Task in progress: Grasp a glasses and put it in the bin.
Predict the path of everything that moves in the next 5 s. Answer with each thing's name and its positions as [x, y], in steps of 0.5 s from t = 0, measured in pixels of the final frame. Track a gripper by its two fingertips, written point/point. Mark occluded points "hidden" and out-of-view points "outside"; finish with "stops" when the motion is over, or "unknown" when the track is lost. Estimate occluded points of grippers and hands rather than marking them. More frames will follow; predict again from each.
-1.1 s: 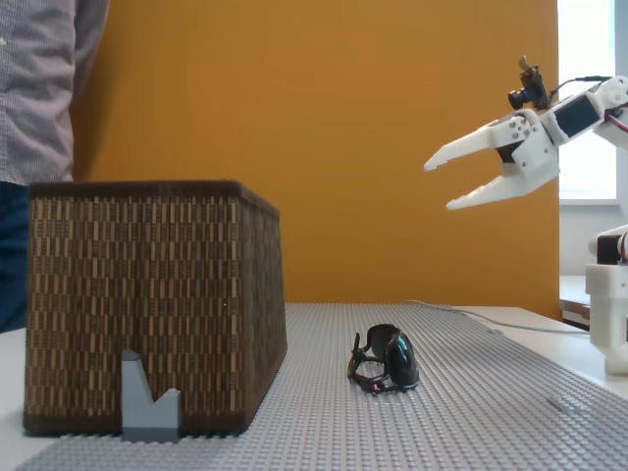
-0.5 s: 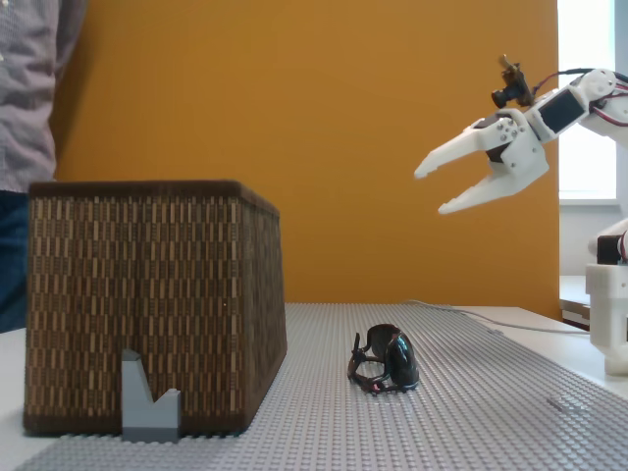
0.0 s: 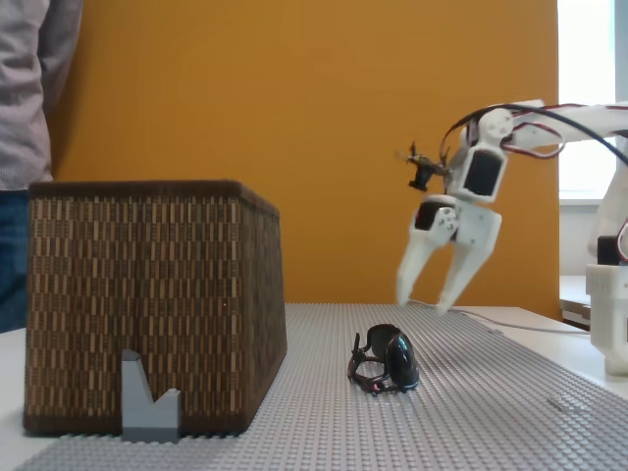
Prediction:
black sunglasses: [385, 359] [385, 359] [384, 349] [366, 262] [338, 205] [296, 194] [253, 183] [238, 179] hidden hidden hidden
gripper: [434, 316]/[401, 305] [424, 343]/[391, 332] [413, 366]/[406, 364] [391, 296]/[391, 296] [405, 185]/[405, 185] [348, 155]/[348, 155] [275, 207]/[275, 207] [265, 249]/[254, 235] [273, 239]/[251, 214] [280, 108]/[271, 69] [390, 126]/[377, 87]

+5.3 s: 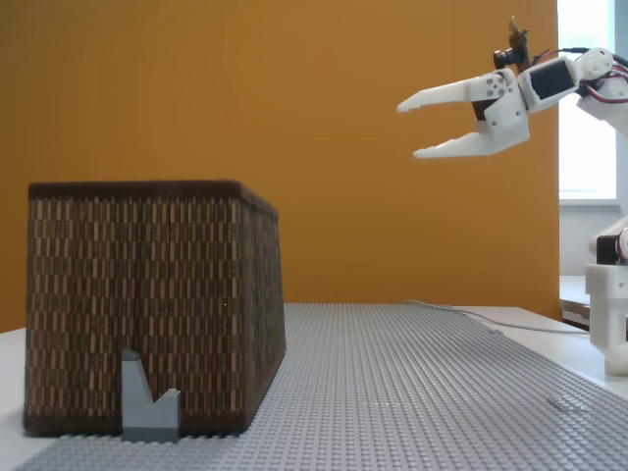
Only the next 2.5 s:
gripper: [412, 153]/[397, 115] [421, 165]/[407, 129] [423, 171]/[409, 138] [422, 171]/[408, 138] [425, 165]/[412, 132] [424, 166]/[411, 133]

